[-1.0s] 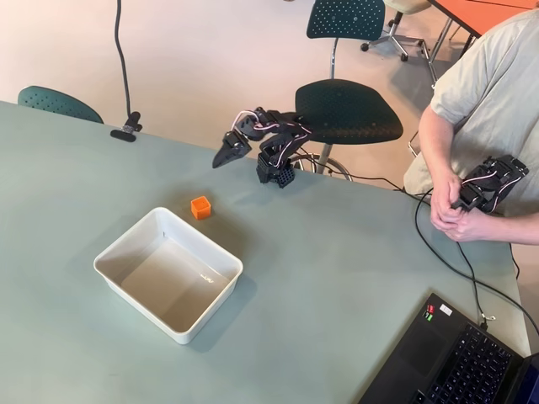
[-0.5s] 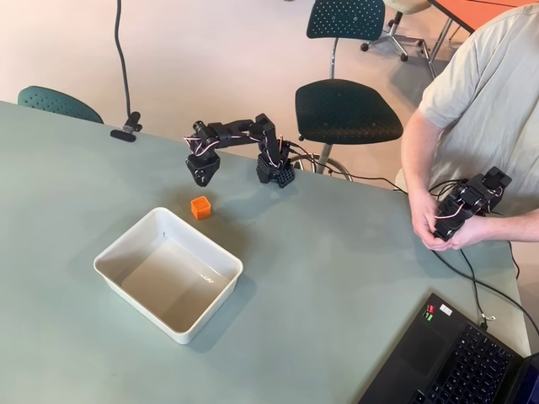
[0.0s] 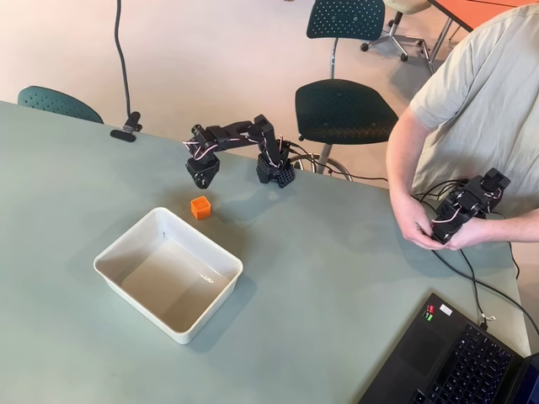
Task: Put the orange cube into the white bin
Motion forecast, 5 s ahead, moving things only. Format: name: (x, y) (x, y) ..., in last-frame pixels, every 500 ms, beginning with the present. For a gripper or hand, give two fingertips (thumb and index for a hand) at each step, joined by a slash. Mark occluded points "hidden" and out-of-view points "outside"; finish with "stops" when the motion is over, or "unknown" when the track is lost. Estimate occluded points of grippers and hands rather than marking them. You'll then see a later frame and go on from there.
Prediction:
black robot gripper: (202, 189)/(205, 188) (191, 198)/(206, 190) (191, 203)/(211, 193) (191, 207)/(214, 195) (192, 208)/(215, 196) (191, 211)/(214, 199) (189, 215)/(211, 204) (189, 215)/(211, 205) (188, 212)/(208, 202) (187, 208)/(205, 199) (186, 205)/(204, 198)
hand on the left: (431, 233)/(444, 247) (425, 241)/(440, 253) (423, 243)/(437, 256) (421, 245)/(435, 258) (418, 247)/(432, 260) (414, 251)/(427, 264) (411, 254)/(423, 267) (409, 254)/(422, 267) (406, 248)/(418, 261) (401, 241)/(414, 255) (398, 237)/(411, 251)
hand on the right: (449, 242)/(440, 241) (446, 245)/(439, 243) (445, 245)/(437, 246) (444, 246)/(436, 248) (441, 248)/(432, 250) (436, 252)/(427, 253) (433, 255)/(424, 257) (432, 255)/(423, 257) (428, 251)/(419, 253) (423, 247)/(414, 248) (419, 244)/(411, 245)

